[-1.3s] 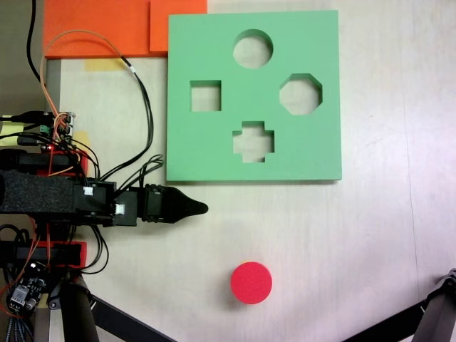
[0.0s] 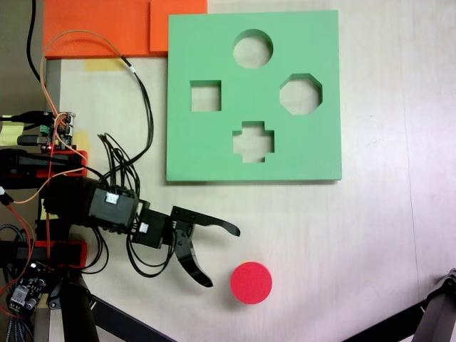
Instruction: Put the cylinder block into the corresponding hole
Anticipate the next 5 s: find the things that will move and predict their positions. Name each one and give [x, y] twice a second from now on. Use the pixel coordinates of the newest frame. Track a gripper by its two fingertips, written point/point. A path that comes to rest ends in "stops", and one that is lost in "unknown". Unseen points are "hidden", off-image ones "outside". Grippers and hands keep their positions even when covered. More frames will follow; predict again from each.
red cylinder block: [251, 283] [250, 289] [252, 295] [258, 232] [265, 152] [254, 72] [250, 39] [255, 37] [255, 40] [253, 44] [253, 45]
black robot gripper: [239, 234]/[211, 286] [261, 265]/[227, 313] [274, 282]/[241, 326] [274, 216]/[259, 262] [271, 129]/[277, 179] [249, 48]/[275, 92] [241, 15]/[274, 54] [246, 14]/[278, 51] [236, 11]/[269, 51] [222, 7]/[257, 51] [236, 135]/[243, 144]

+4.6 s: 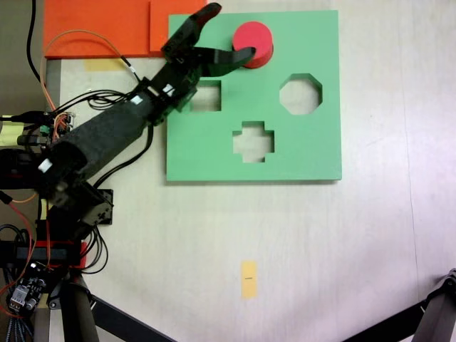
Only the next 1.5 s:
black robot gripper: [219, 6]/[254, 51] [240, 167]/[240, 167] [213, 208]/[213, 208] [207, 210]/[207, 210]

